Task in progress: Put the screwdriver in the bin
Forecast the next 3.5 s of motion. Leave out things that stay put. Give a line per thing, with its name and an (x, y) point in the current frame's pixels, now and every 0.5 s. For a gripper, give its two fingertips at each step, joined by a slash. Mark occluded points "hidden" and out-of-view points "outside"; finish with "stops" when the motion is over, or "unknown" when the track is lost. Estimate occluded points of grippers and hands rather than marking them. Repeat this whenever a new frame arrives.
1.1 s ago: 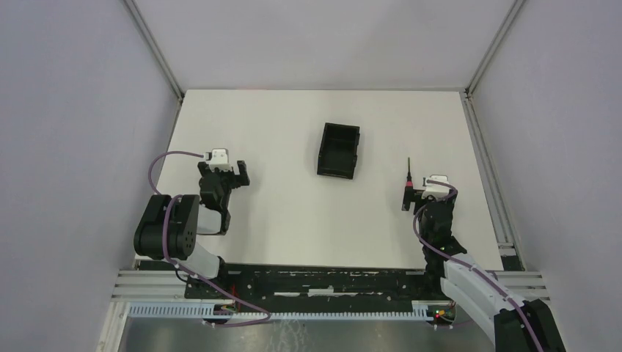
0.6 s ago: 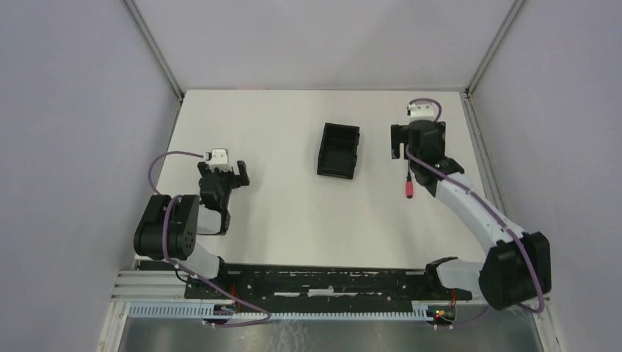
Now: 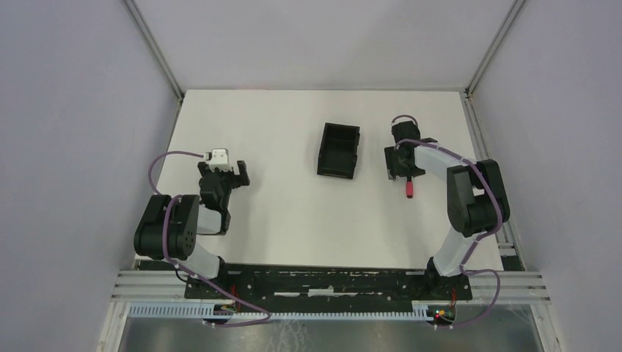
red-handled screwdriver: (409, 178) (404, 163) (386, 130) (344, 136) (340, 151) stops
right gripper: (392, 178)/(421, 174) (401, 160)/(407, 159) (384, 129)/(389, 127) (341, 136)/(346, 134) (334, 146)/(347, 143) (347, 149)/(378, 143) (385, 169)/(428, 165) (403, 198)/(448, 198)

